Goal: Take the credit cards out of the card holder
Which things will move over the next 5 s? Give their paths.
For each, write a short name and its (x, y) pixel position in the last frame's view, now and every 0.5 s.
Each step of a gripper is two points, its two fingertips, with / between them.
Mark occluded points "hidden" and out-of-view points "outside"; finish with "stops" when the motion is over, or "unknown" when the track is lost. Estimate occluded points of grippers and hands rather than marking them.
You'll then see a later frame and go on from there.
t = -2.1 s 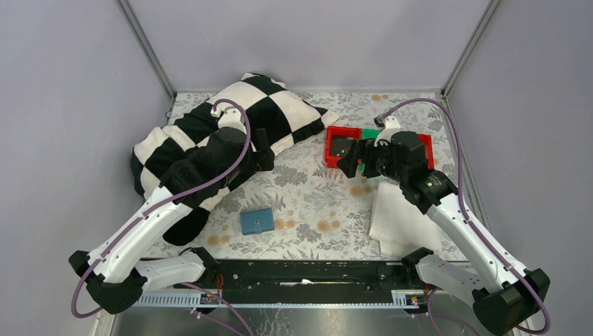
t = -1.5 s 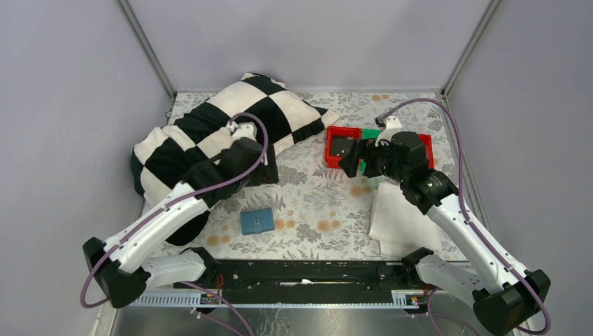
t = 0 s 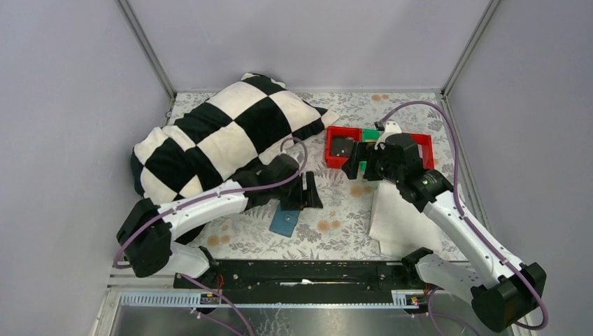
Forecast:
blue card holder: (285, 219) (287, 219) (296, 216) (299, 214) (299, 213) (299, 212) (299, 212) (297, 212) (298, 212) (303, 214) (305, 217)
robot's left gripper: (303, 207)/(321, 205) (262, 209)/(281, 203) (286, 229)/(303, 224) (278, 205)/(294, 198) (250, 217)/(269, 205) (251, 218)/(269, 207) (251, 218)/(270, 207) (253, 218)/(272, 207) (259, 221)/(278, 212) (259, 213)/(280, 205) (258, 212)/(279, 204)
robot's right gripper: (343, 166)/(367, 165) (312, 204)/(336, 199) (307, 203)/(332, 201) (307, 201)/(329, 198) (293, 213)/(304, 207) (297, 211)/(306, 206) (298, 209)/(309, 202) (299, 203)/(299, 203) (301, 203)/(301, 203) (307, 196)/(307, 196) (300, 202)/(300, 202)

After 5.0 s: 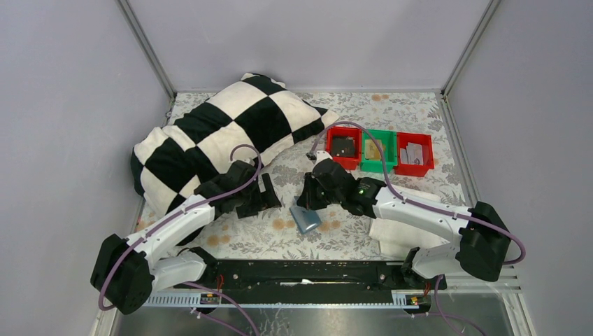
robot's left gripper: (258, 212)/(279, 204) (257, 203)/(280, 196) (260, 210)/(282, 204) (267, 212)/(287, 205) (271, 213)/(289, 207) (273, 214)/(291, 208) (278, 216)/(296, 211) (289, 221)/(307, 216) (309, 221)/(325, 215) (314, 223)/(329, 217) (318, 223)/(334, 216)
robot's right gripper: (299, 202)/(299, 202) (298, 204)/(298, 204) (335, 223)/(335, 223) (330, 210)/(342, 211) (312, 201)/(319, 200) (304, 212)/(308, 211) (315, 226)/(319, 226) (315, 224)/(319, 224) (322, 225)/(325, 225) (328, 222)/(332, 222) (322, 223)/(326, 223)

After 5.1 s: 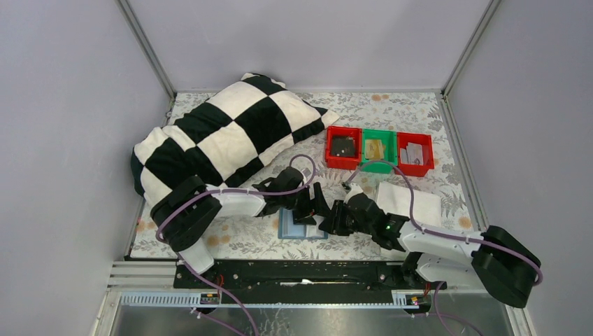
robot's left gripper: (317, 222)/(333, 216) (311, 209)/(328, 203) (290, 216)/(309, 209) (288, 217)/(307, 211) (296, 216)/(314, 210) (295, 216)/(314, 209) (284, 213)/(304, 207) (285, 219)/(308, 213) (292, 217)/(314, 212) (313, 216)/(331, 209) (316, 217)/(334, 210)
robot's right gripper: (319, 226)/(322, 226) (320, 231)/(320, 231) (318, 230)/(318, 230) (316, 229)/(316, 229) (316, 228)/(316, 228) (325, 228)/(325, 228) (327, 228)/(327, 228) (327, 228)/(327, 228) (325, 227)/(326, 227) (327, 227)/(327, 227) (338, 219)/(342, 220)

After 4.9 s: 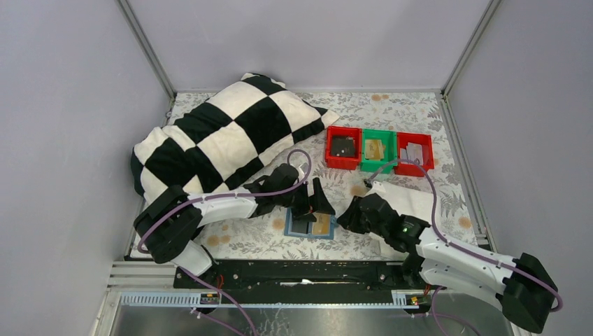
robot's left gripper: (317, 218)/(334, 211) (301, 210)/(321, 204) (294, 214)/(312, 211) (292, 215)/(301, 213) (289, 220)/(296, 220) (291, 220)/(297, 219) (285, 220)/(297, 219) (285, 220)/(296, 219) (289, 219)/(300, 217) (291, 218)/(304, 217) (286, 216)/(298, 214)
robot's right gripper: (338, 220)/(341, 220) (325, 222)/(327, 222) (324, 224)/(326, 224) (312, 216)/(315, 216) (308, 220)/(311, 221) stops

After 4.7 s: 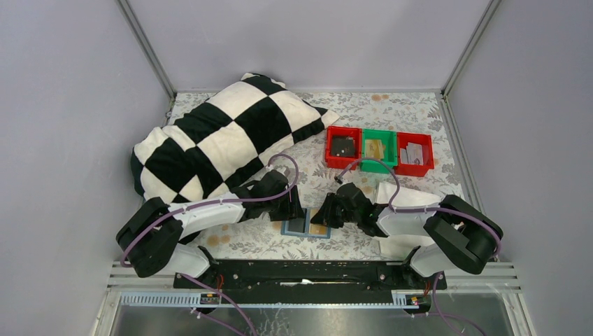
blue card holder: (307, 222) (307, 222) (307, 222) (310, 222) (311, 222) (311, 222) (313, 221) (317, 219) stops
black credit card: (297, 220) (297, 220) (298, 220) (301, 220) (302, 221) (303, 221) (305, 220) (309, 217) (313, 218) (315, 219) (317, 220)
robot's left gripper: (290, 217)/(303, 215) (286, 215)/(298, 214) (287, 218)/(299, 217) (293, 218)/(301, 217) (294, 219)/(303, 218) (295, 221)/(300, 220) (297, 221)/(299, 220) (301, 219)/(301, 219) stops
robot's right gripper: (312, 220)/(313, 221) (311, 221)/(312, 221) (311, 220)/(312, 221) (311, 220)/(312, 221) (310, 220)/(312, 221) (310, 219)/(312, 220) (311, 218)/(311, 218) (316, 216)/(316, 216) (320, 217)/(320, 217) (322, 218)/(322, 218) (324, 218)/(325, 219)

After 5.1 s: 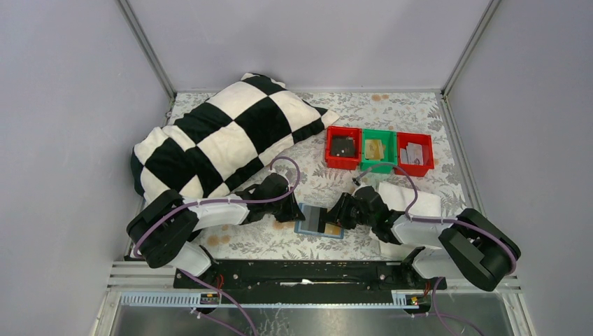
black credit card: (318, 220) (317, 220) (317, 220) (318, 219) (321, 222) (327, 216) (331, 194) (340, 165) (349, 131) (342, 144) (341, 146)
robot's left gripper: (303, 217)/(303, 217) (303, 217)/(303, 217) (298, 219)/(298, 219) (298, 220)/(298, 220) (293, 219)/(293, 219) (284, 220)/(284, 220) (281, 197)/(281, 197) (280, 183)/(280, 183) (279, 178)/(279, 178) stops
robot's right gripper: (322, 218)/(326, 219) (319, 216)/(324, 219) (318, 215)/(323, 218) (321, 218)/(321, 218) (327, 219)/(327, 219) (335, 220)/(335, 220) (334, 186)/(334, 186) (344, 167)/(344, 167) (350, 125)/(350, 125) (346, 132)/(346, 132) (348, 134)/(348, 134)

